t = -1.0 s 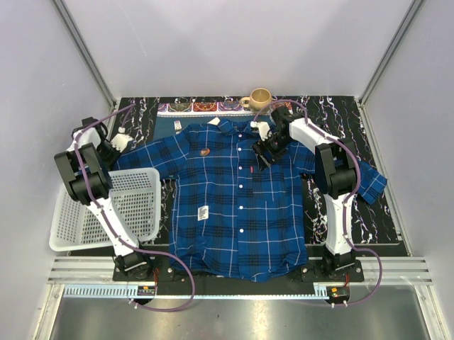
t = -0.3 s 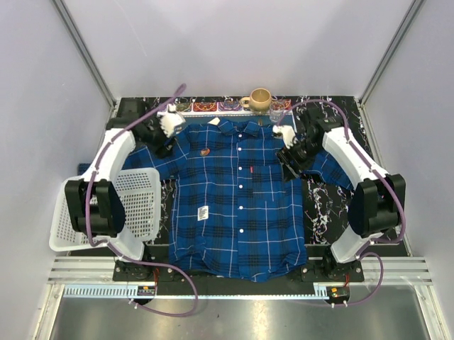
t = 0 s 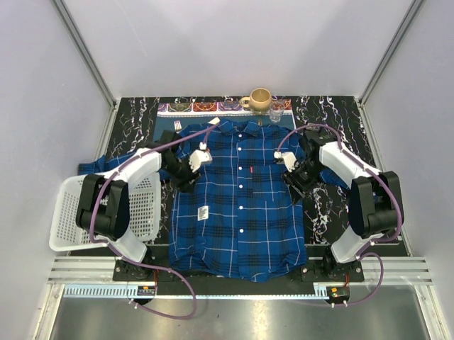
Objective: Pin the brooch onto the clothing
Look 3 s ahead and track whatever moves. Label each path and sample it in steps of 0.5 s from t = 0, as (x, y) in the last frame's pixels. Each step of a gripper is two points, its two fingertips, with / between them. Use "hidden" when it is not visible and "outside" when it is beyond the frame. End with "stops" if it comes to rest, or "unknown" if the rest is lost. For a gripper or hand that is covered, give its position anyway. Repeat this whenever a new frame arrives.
left gripper: (180, 190)/(191, 191) (179, 195)/(188, 197) (178, 198)/(187, 200) (178, 198)/(187, 200) (176, 184)/(185, 185) (174, 160)/(183, 158) (170, 139)/(180, 134)
right gripper: (294, 202)/(304, 195) (302, 189)/(317, 195) (335, 161)/(346, 174) (349, 167)/(357, 178) (344, 162)/(353, 172) (327, 147)/(337, 157) (306, 136)/(317, 143)

